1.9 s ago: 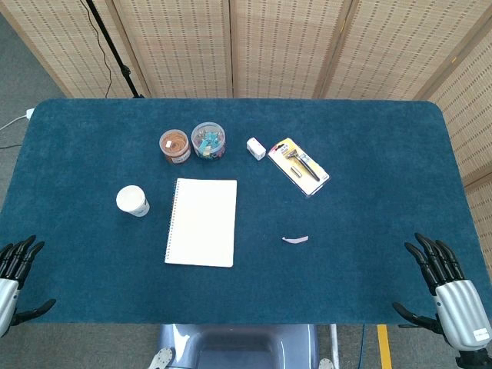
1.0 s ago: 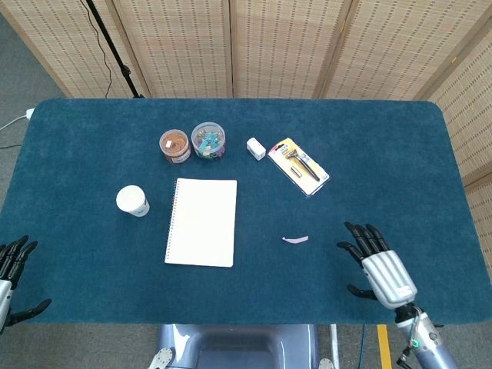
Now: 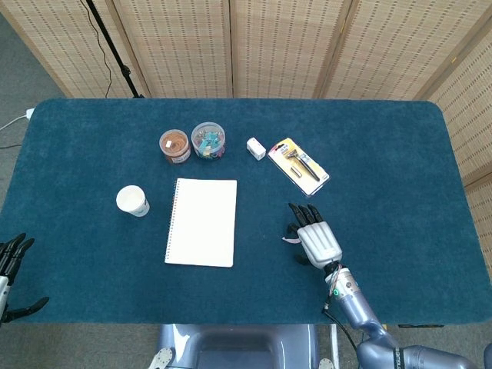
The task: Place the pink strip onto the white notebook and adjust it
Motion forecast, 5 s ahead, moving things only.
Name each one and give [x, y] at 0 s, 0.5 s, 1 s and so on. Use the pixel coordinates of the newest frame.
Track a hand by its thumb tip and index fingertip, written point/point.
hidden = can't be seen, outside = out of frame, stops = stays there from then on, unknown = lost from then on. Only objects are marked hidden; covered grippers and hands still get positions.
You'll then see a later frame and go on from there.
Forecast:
pink strip: [295, 240] [295, 240] [295, 240] [295, 240] [295, 240] [294, 240] [271, 235] [231, 241] [215, 243] [204, 239] [208, 231]
right robot hand: [294, 256]/[288, 230] [294, 248]/[288, 230] [294, 245]/[290, 232] [294, 243]/[291, 234] [293, 243]/[291, 235] [293, 243]/[291, 235] [274, 241]/[267, 230] [232, 244]/[225, 234] [215, 244]/[207, 233] [204, 241]/[194, 228] [208, 238]/[191, 208]

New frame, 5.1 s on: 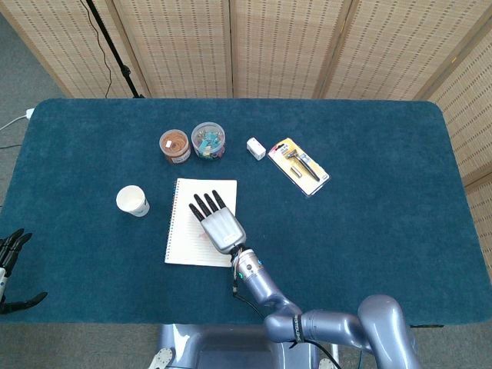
left robot hand: [47, 293]/[32, 234] [55, 294]/[45, 234] [77, 280]/[78, 220] [111, 279]/[127, 223] [140, 275]/[163, 222] [155, 271]/[176, 220] [164, 267]/[185, 219] [178, 268]/[201, 222] [184, 268]/[205, 228] [191, 271]/[213, 230] [196, 277]/[219, 236]
right robot hand: [209, 238]/[190, 204] [229, 234]/[204, 194] [305, 234]/[281, 189] [363, 261]/[350, 209] [386, 273]/[383, 217] [387, 275]/[388, 218] [387, 273]/[392, 215] [390, 271]/[395, 214] stops

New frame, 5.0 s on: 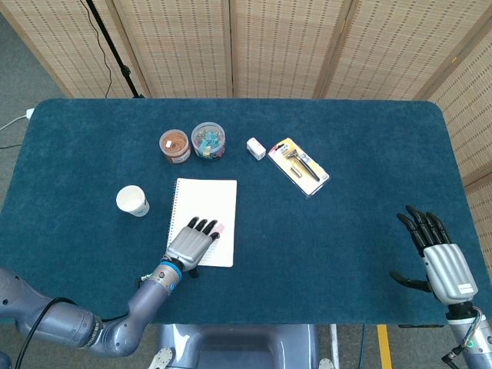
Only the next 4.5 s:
left robot hand: [196, 277]/[219, 236] [189, 278]/[212, 238] [186, 280]/[210, 239] [181, 280]/[204, 239] [183, 281]/[207, 240] [181, 282]/[205, 240] [184, 286]/[209, 244] [179, 281]/[202, 239] [182, 285]/[205, 242] [178, 278]/[203, 231]

